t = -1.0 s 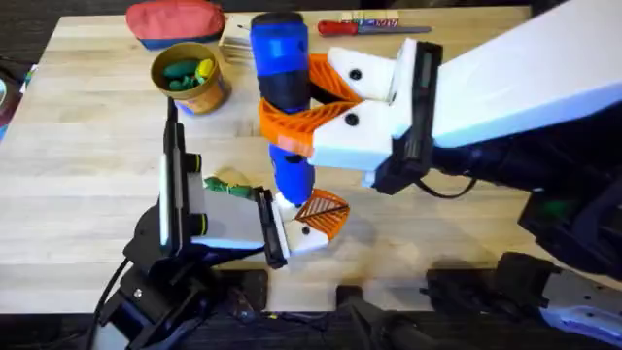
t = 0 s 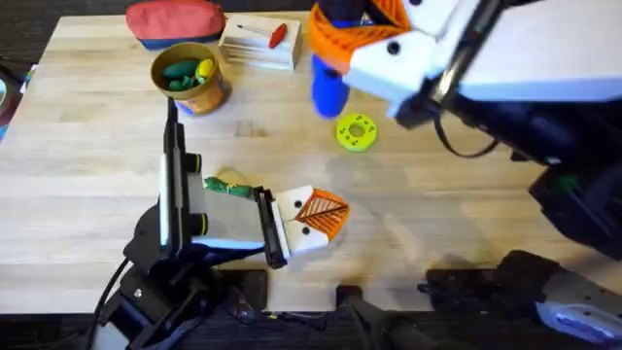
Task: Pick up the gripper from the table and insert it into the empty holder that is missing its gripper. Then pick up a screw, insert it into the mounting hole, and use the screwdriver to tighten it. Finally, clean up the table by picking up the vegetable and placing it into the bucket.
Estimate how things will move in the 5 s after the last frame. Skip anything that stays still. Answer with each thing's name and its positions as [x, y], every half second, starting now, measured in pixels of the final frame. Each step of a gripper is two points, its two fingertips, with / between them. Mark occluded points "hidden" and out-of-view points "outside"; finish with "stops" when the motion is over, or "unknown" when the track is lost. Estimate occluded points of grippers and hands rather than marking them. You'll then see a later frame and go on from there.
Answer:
blue electric screwdriver: [335, 34] [377, 63] [392, 81] hidden [392, 85] stops
robot's left gripper: [351, 207]/[351, 207] [351, 207]/[351, 207] [351, 207]/[351, 207] [351, 207]/[351, 207] [351, 207]/[351, 207] [341, 179]/[362, 238] [286, 164]/[326, 185] [236, 149]/[290, 146] [222, 166]/[269, 141] [216, 189]/[250, 153] [216, 200]/[241, 162]
robot's right gripper: outside [378, 48]/[378, 48] [378, 84]/[378, 83] [374, 100]/[384, 58] [374, 80]/[401, 36] [387, 83]/[432, 41] [391, 75]/[443, 31] [390, 74]/[443, 33] [390, 76]/[443, 34] [390, 83]/[441, 42] [390, 83]/[441, 42]

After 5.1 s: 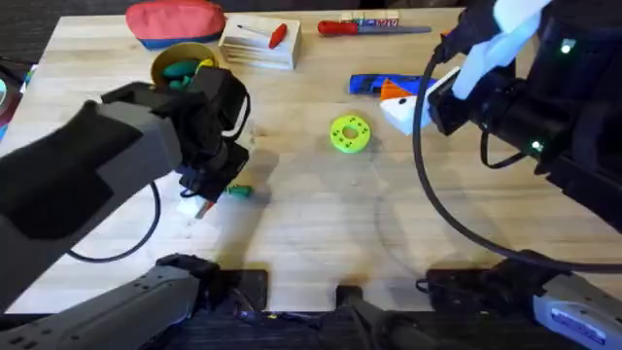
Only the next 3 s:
green toy asparagus bundle: [228, 188] [227, 188] [234, 170] [235, 171] [237, 159] [210, 117] [175, 70]
robot's left gripper: [218, 201]/[242, 163] [230, 189]/[234, 183] [239, 169]/[239, 169] [240, 170]/[240, 170] [243, 164]/[243, 164] [229, 84]/[229, 84] [167, 46]/[167, 46]

